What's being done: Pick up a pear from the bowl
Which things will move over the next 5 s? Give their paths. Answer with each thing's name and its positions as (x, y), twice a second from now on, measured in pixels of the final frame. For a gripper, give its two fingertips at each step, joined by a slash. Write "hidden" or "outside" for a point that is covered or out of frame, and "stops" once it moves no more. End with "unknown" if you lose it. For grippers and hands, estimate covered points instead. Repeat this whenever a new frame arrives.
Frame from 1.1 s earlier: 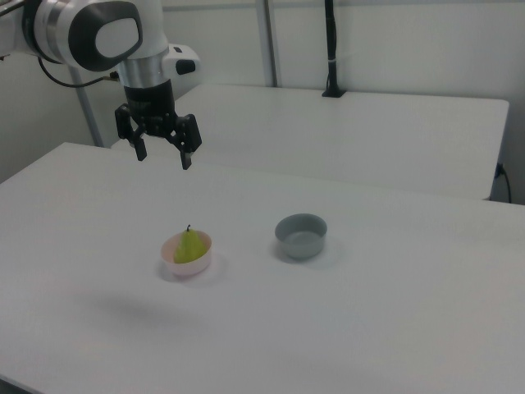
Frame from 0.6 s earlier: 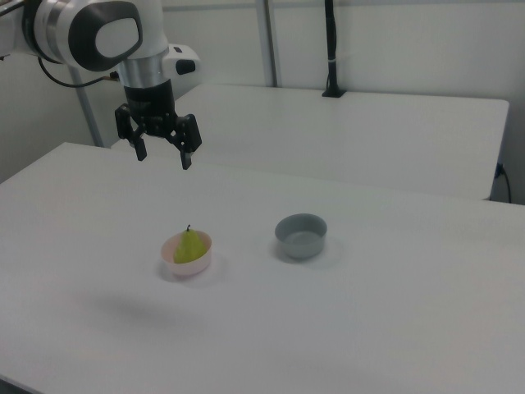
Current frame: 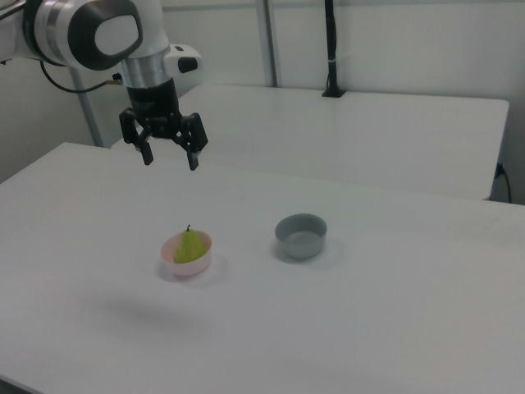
green pear: (189, 250) (189, 250) (189, 250) (189, 250) (189, 250) (189, 247) (187, 242) (186, 230) (184, 202) (197, 185) (246, 198)
gripper: (193, 168)/(152, 163) (201, 170)/(156, 172) (210, 191)/(168, 193) (202, 217)/(164, 215) (203, 235)/(167, 233) (198, 245)/(177, 243) (198, 244)/(178, 243) (195, 226)/(174, 224) (192, 192)/(170, 190) (205, 176)/(182, 175) (252, 188)/(227, 187)

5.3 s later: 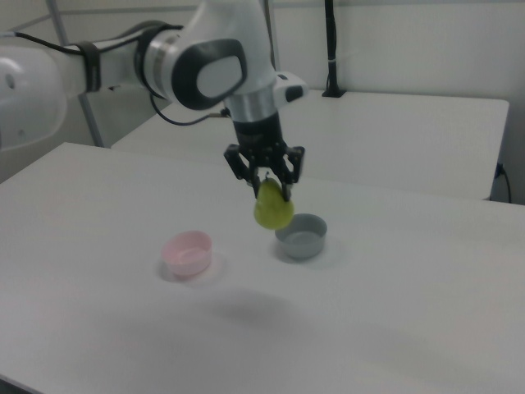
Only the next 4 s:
green pear: (273, 205) (320, 255) (329, 271) (338, 287) (340, 290) stops
gripper: (287, 198)/(261, 196) (335, 248)/(310, 246) (352, 283)/(328, 279) (354, 282)/(328, 279) (364, 269)/(321, 263) (327, 230)/(284, 222) (253, 190)/(216, 177) (195, 167)/(160, 154) (203, 160)/(164, 154)

